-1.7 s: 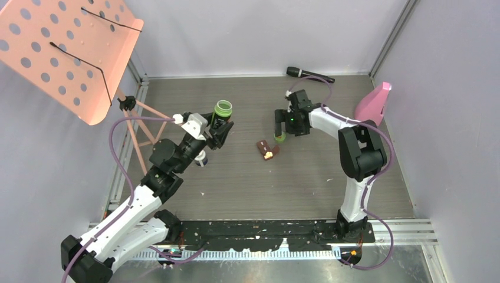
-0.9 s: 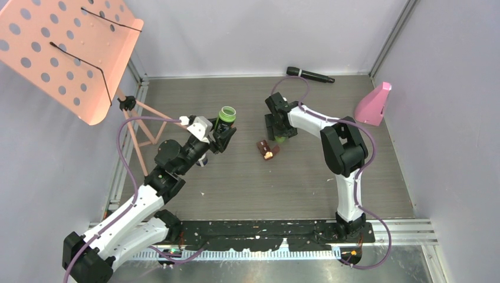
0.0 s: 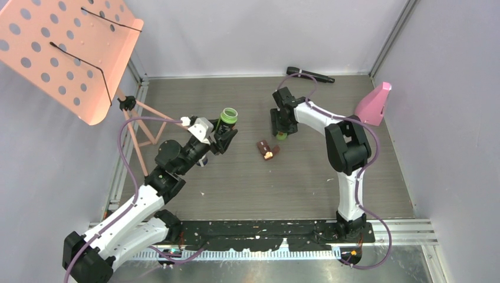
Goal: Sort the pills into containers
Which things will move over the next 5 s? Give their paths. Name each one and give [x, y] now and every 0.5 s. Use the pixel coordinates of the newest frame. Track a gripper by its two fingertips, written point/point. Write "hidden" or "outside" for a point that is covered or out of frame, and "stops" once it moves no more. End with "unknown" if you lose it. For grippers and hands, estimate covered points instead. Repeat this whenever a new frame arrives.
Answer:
green pill bottle with dark label: [227, 122] [233, 122] [238, 122] [238, 125] [238, 129] [238, 130] [237, 130] [237, 133] [237, 136] [236, 135] [232, 129]
green bottle cap: [281, 135] [270, 120] [258, 109] [248, 116] [246, 120] [247, 124] [249, 126] [247, 128] [245, 130] [243, 128] [238, 122]
robot's left gripper: [225, 119]/[236, 129] [233, 121]/[242, 132] [238, 118]/[246, 130] [237, 121]/[244, 133] [237, 126]/[244, 138] [235, 126]/[242, 138] [235, 125]/[242, 137] [237, 127]/[243, 140] [239, 132]/[244, 144] [234, 131]/[241, 143] [228, 122]/[237, 133]
robot's right gripper: [276, 134]/[287, 133] [270, 108]/[279, 107] [254, 111]/[258, 108] [247, 115]/[250, 110] [244, 121]/[249, 115] [247, 128]/[252, 123] [245, 126]/[250, 121] [242, 127]/[247, 122] [244, 134]/[248, 127] [239, 131]/[245, 127] [232, 120]/[242, 122]

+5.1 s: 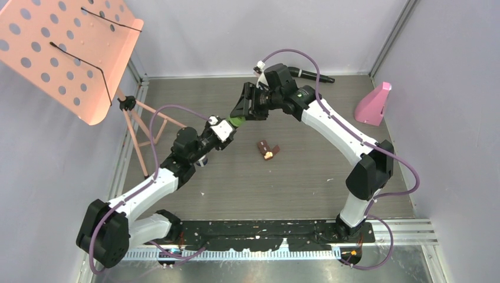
green pill bottle with dark label: [230, 127] [228, 122] [229, 125] [236, 135] [239, 140] [238, 138] [236, 131] [238, 130] [241, 130] [242, 129] [236, 122]
green bottle cap: [237, 120] [234, 113] [234, 117] [243, 130] [247, 136] [245, 133] [241, 124] [245, 124] [248, 125] [248, 124] [242, 115]
robot's left gripper: [227, 120]/[236, 130] [225, 111]/[235, 121] [226, 115]/[237, 125] [238, 131]/[245, 144] [243, 136]/[247, 150] [242, 137]/[246, 150] [233, 121]/[241, 131] [231, 117]/[240, 127] [241, 126]/[248, 138] [245, 129]/[250, 142] [241, 117]/[247, 129]
robot's right gripper: [231, 116]/[242, 119] [224, 112]/[240, 117] [228, 110]/[240, 105] [244, 123]/[245, 103] [250, 151]/[247, 129] [243, 142]/[244, 129] [232, 119]/[241, 116] [229, 110]/[248, 109] [246, 126]/[251, 108] [248, 132]/[249, 115] [238, 117]/[245, 108]

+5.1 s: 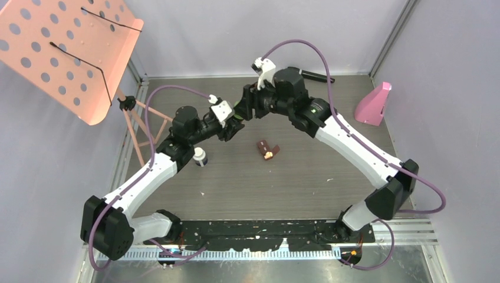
green pill bottle with dark label: [234, 120] [235, 120] [238, 127] [239, 129] [235, 124] [232, 120] [234, 123] [237, 134] [235, 137] hidden hidden
green bottle cap: [240, 112] [240, 112] [242, 122] [242, 124] [239, 118] hidden [237, 117] [241, 128] [240, 132] hidden hidden
robot's left gripper: [238, 114]/[245, 125] [237, 114]/[244, 126] [244, 127]/[247, 140] [245, 130]/[247, 144] [242, 121]/[246, 133] [236, 112]/[244, 123] [237, 119]/[244, 132] [241, 131]/[245, 144] [239, 135]/[243, 149] [232, 127]/[238, 139] [223, 119]/[232, 130]
robot's right gripper: [233, 110]/[244, 105] [228, 103]/[247, 99] [244, 126]/[245, 104] [244, 136]/[241, 117] [235, 126]/[236, 112] [226, 108]/[241, 101] [236, 115]/[249, 97] [244, 139]/[244, 115] [240, 139]/[240, 124] [233, 129]/[239, 118] [224, 113]/[237, 112]

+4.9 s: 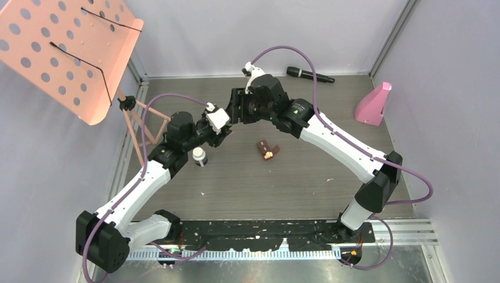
green pill bottle with dark label: hidden hidden [234, 137] [236, 137] [232, 131] [231, 131] [230, 130] [258, 112] [301, 124] [302, 130] [303, 130]
robot's left gripper: [224, 119]/[232, 130] [231, 125]/[238, 137] [239, 135]/[243, 148] [241, 136]/[244, 150] [235, 130]/[240, 142] [231, 126]/[238, 137] [230, 127]/[237, 138] [221, 113]/[238, 133] [208, 110]/[231, 123] [211, 113]/[232, 123] [226, 123]/[244, 130]
robot's right gripper: [225, 114]/[237, 113] [235, 116]/[248, 105] [236, 136]/[238, 117] [239, 143]/[240, 126] [228, 134]/[233, 122] [224, 130]/[233, 118] [224, 129]/[233, 120] [251, 105]/[263, 100] [301, 113]/[314, 114] [300, 120]/[312, 121] [299, 120]/[316, 121]

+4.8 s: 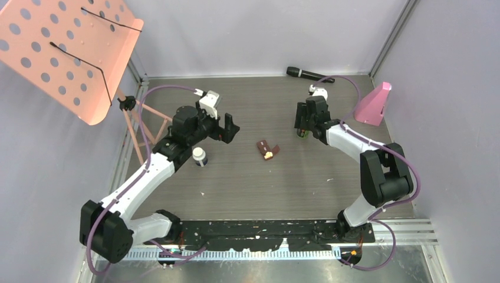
robot's left gripper: [221, 118]/[239, 127] [238, 135]/[252, 136] [248, 148]/[259, 144] [255, 151]/[263, 147] [256, 153]/[263, 149] [258, 153]/[263, 149] stops
robot's right gripper: [299, 121]/[314, 122] [298, 114]/[315, 116] [279, 141]/[292, 142] [275, 148]/[284, 150] [270, 151]/[278, 152] [269, 151]/[278, 153] [270, 149]/[278, 151] [273, 149]/[279, 150] [270, 152]/[275, 153] stops

